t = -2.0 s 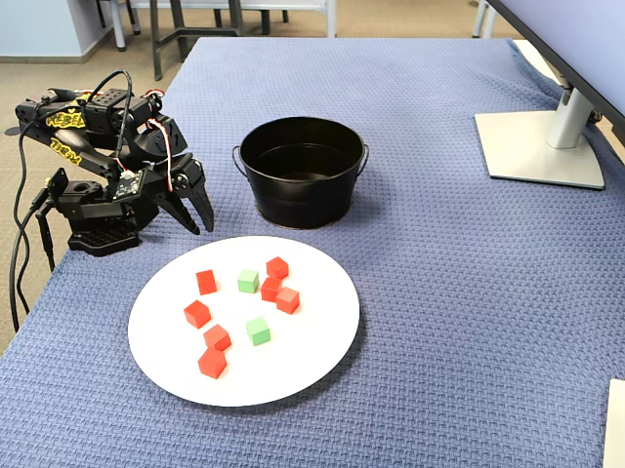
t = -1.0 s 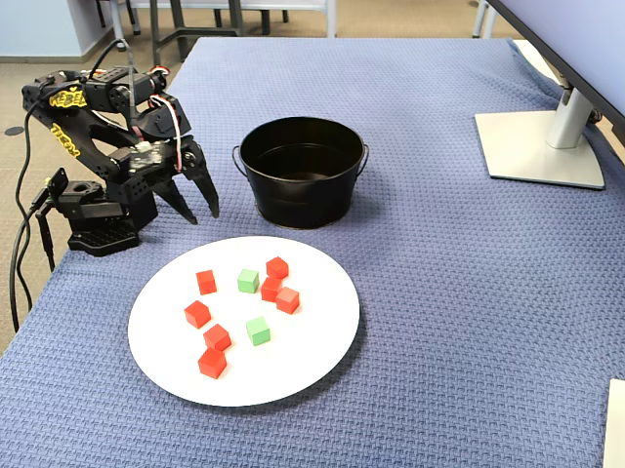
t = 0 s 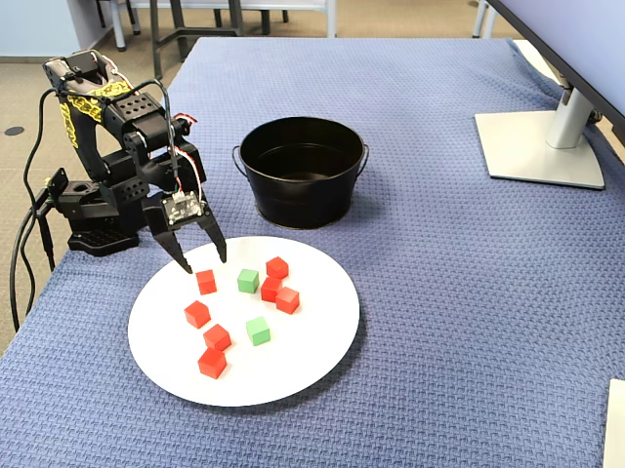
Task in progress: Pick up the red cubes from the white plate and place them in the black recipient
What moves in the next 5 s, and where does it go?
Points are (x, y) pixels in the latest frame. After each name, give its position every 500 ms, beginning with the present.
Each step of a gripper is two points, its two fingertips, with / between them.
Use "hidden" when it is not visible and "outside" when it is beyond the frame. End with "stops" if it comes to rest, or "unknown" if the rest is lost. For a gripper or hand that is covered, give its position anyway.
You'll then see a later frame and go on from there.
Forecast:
red cube: (206, 282) (206, 282) (206, 282) (208, 280) (209, 279) (241, 191) (275, 127) (316, 175) stops
gripper: (197, 276)/(213, 271) (197, 289)/(213, 285) (200, 297)/(212, 294) (204, 293)/(215, 290) (204, 288)/(207, 287) (233, 216)/(236, 215) (275, 132)/(277, 130) (261, 174)/(305, 153) (205, 259)/(246, 253) (186, 287)/(218, 290) (190, 300)/(209, 315)

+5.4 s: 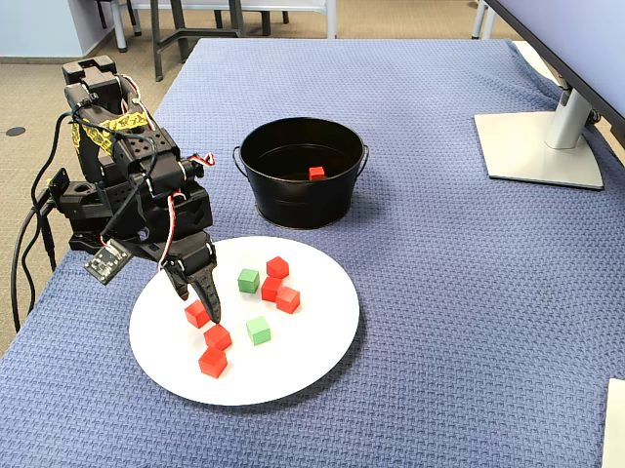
red cube: (197, 314) (197, 314) (197, 314) (197, 314) (196, 313) (215, 264) (247, 183) (271, 147) (280, 172) stops
gripper: (188, 305)/(209, 321) (192, 305)/(212, 320) (199, 294)/(221, 306) (197, 305)/(219, 317) (191, 314)/(208, 324) (190, 306)/(193, 308) (230, 191)/(232, 191) (266, 137)/(286, 126) (264, 217)/(296, 209) (268, 259)/(300, 254) (271, 262)/(299, 248)

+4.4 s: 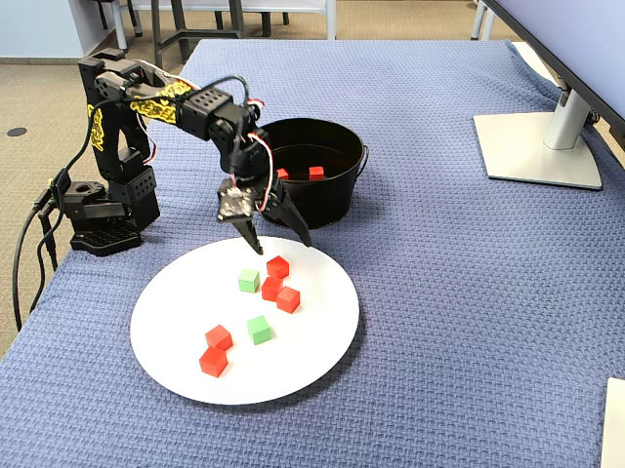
red cube: (277, 268) (277, 268) (277, 268) (277, 268) (277, 268) (277, 268) (277, 259) (274, 194) (287, 162) (307, 172) (307, 172)
gripper: (267, 257)/(300, 254) (272, 261)/(302, 248) (267, 267)/(293, 252) (267, 279)/(291, 265) (271, 284)/(293, 272) (265, 286)/(286, 274) (268, 283)/(270, 282) (265, 207)/(268, 206) (266, 142)/(285, 122) (257, 215)/(291, 200) (254, 280)/(282, 277)

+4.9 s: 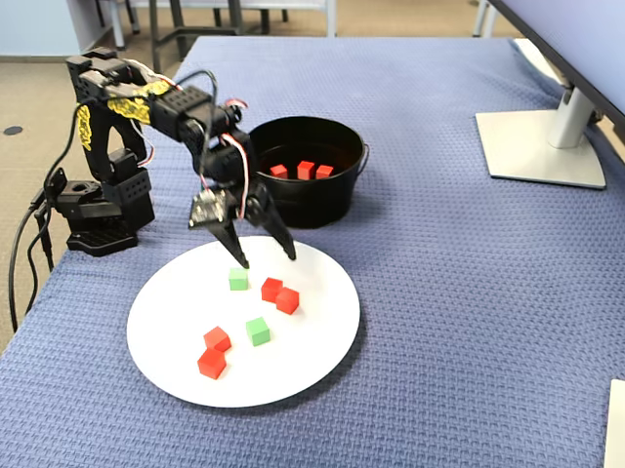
red cube: (271, 290) (273, 290) (274, 291) (273, 282) (267, 242) (271, 215) (282, 198) (293, 181) (298, 175) stops
gripper: (254, 272)/(283, 268) (266, 294)/(295, 290) (269, 299)/(298, 296) (264, 298)/(289, 295) (268, 279)/(272, 279) (281, 170)/(284, 168) (277, 190)/(314, 173) (263, 289)/(295, 293) (279, 294)/(300, 307) (289, 291)/(310, 301) (287, 294)/(310, 302)

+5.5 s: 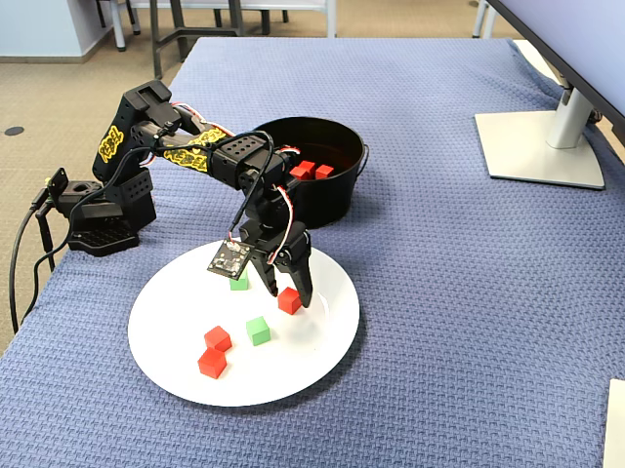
red cube: (290, 300) (280, 292) (283, 190) hidden hidden hidden hidden hidden hidden hidden hidden
gripper: (281, 301)/(299, 307) (278, 295)/(281, 296) (280, 177)/(283, 176) (280, 153)/(304, 142) (248, 230)/(299, 219) (219, 278)/(261, 265) (196, 319)/(233, 301) (194, 331)/(231, 311) (192, 346)/(227, 328) (198, 359)/(229, 344) (200, 362)/(205, 359)

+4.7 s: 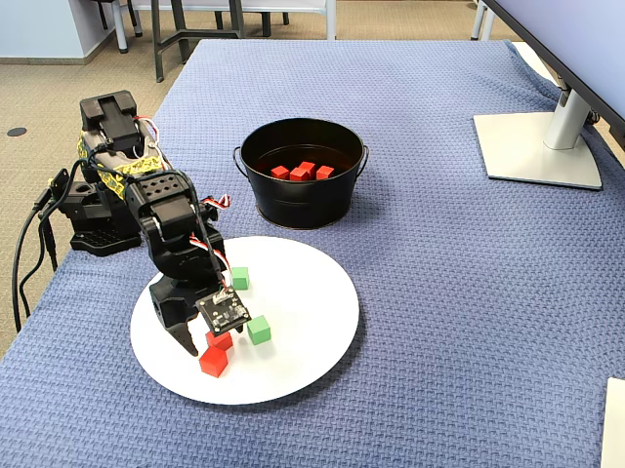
red cube: (218, 339) (209, 331) (228, 280) (270, 206) (283, 196) (296, 187) (304, 181) stops
red cube: (213, 363) (212, 363) (211, 363) (211, 363) (210, 364) (209, 365) (209, 366) (209, 366) (209, 366) (209, 366) (212, 319)
gripper: (199, 361)/(228, 347) (201, 362)/(205, 360) (211, 305)/(215, 304) (286, 183)/(289, 181) (281, 160)/(311, 138) (226, 275)/(256, 274) (214, 340)/(245, 352) (206, 343)/(241, 357) (202, 361)/(240, 364) (200, 370)/(234, 374) (198, 360)/(201, 361)

